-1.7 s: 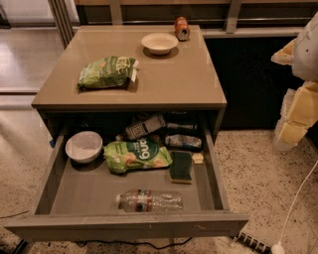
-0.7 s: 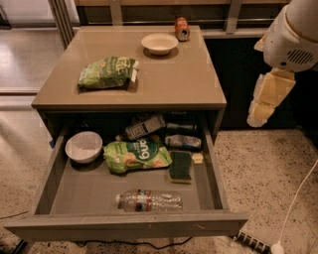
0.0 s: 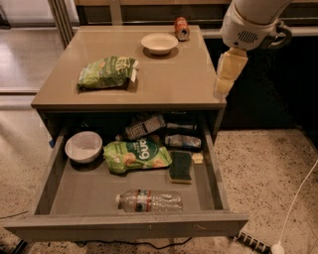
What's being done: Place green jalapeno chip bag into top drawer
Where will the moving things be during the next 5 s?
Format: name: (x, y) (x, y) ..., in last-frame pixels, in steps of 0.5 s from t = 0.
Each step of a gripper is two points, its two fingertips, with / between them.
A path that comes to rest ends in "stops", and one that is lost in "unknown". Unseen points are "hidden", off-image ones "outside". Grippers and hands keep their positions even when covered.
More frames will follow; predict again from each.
robot gripper: (219, 96)/(222, 34) (220, 94)/(226, 32) (216, 89)/(222, 28) (209, 84)/(214, 24) (203, 82)/(208, 23) (198, 80)/(200, 21) (186, 80)/(178, 19) (176, 81)/(160, 19) (171, 76)/(158, 17) (165, 68)/(156, 13) (163, 60)/(157, 6)

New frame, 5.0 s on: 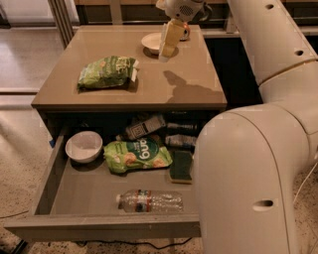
robot gripper: (163, 60)/(157, 6) (160, 60)/(153, 6) (148, 61)/(137, 6) (136, 63)/(121, 8) (132, 66)/(119, 12) (132, 65)/(118, 11) (131, 64)/(118, 10) (129, 66)/(117, 13) (124, 71)/(113, 19) (118, 76)/(108, 26) (113, 82)/(103, 34)

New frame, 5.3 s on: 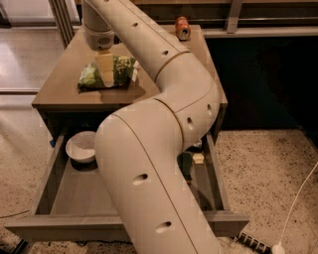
green jalapeno chip bag: (108, 73) (108, 73) (108, 73) (108, 73) (108, 71) (107, 69) (107, 69) (119, 64) (137, 56) (158, 45) (171, 43)
robot gripper: (109, 86)/(99, 39) (115, 90)/(106, 45) (116, 92)/(107, 49) (115, 90)/(108, 52) (112, 83)/(109, 62) (111, 79)/(110, 68) (110, 79)/(110, 69) (121, 74)/(120, 64) (138, 66)/(137, 56) (158, 57)/(157, 47) (169, 57)/(168, 46)

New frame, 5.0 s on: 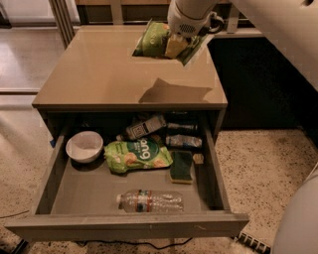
green jalapeno chip bag: (171, 43) (170, 45) (167, 52) (163, 62) (159, 72) (160, 77) (162, 92) (158, 116) (155, 119) (149, 128) (143, 139)
robot gripper: (169, 57)/(168, 46) (168, 59)/(167, 48) (166, 65)/(165, 54) (164, 75)/(162, 63) (162, 84)/(160, 71) (163, 89)/(161, 76) (166, 102)/(163, 88) (162, 126)/(159, 111) (160, 129)/(156, 115) (153, 138)/(150, 124) (148, 147)/(144, 133)

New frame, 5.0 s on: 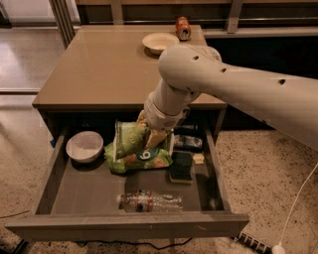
green jalapeno chip bag: (143, 139) (146, 144) (151, 157) (147, 160) (143, 163) (141, 167) (144, 174) (142, 172) (141, 171) (141, 173) (142, 176)
robot gripper: (148, 147)/(144, 133) (150, 152)/(146, 138) (154, 165)/(151, 150) (150, 167)/(147, 153) (146, 170)/(143, 156) (144, 173)/(141, 160) (148, 180)/(145, 166) (146, 177)/(143, 164) (145, 177)/(142, 165) (145, 178)/(142, 166) (145, 181)/(142, 169)

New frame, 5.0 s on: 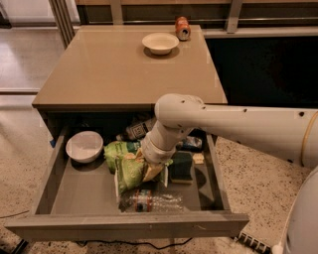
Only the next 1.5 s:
green jalapeno chip bag: (142, 176) (142, 176) (142, 178) (145, 183)
robot gripper: (145, 181)/(142, 169) (145, 181)/(142, 169) (147, 184)/(141, 166) (154, 194)/(134, 151)

